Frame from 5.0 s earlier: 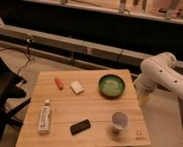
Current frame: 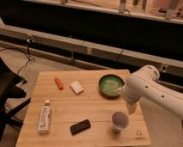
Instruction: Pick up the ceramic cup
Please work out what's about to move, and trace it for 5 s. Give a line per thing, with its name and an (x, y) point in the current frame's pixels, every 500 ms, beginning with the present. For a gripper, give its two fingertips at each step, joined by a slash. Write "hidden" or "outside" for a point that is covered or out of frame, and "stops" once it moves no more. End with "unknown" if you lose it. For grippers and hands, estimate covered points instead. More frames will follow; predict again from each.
robot's right gripper: (130, 113)/(118, 93) (129, 113)/(116, 94) (127, 114)/(114, 94) (125, 114)/(112, 95) (123, 115)/(111, 96) (122, 115)/(109, 96) (121, 116)/(109, 97) (121, 116)/(108, 97) stops

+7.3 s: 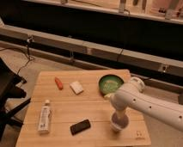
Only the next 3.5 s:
white cup: (120, 122) (119, 121) (119, 119) (119, 118) (119, 115) (119, 115) stops
robot's right gripper: (120, 117)/(107, 98) (118, 116)/(109, 102) (114, 113)/(112, 110) (115, 111)/(114, 110) (115, 110)/(114, 108) (115, 109)/(114, 108) (115, 108)/(114, 107) (115, 107)/(114, 106)

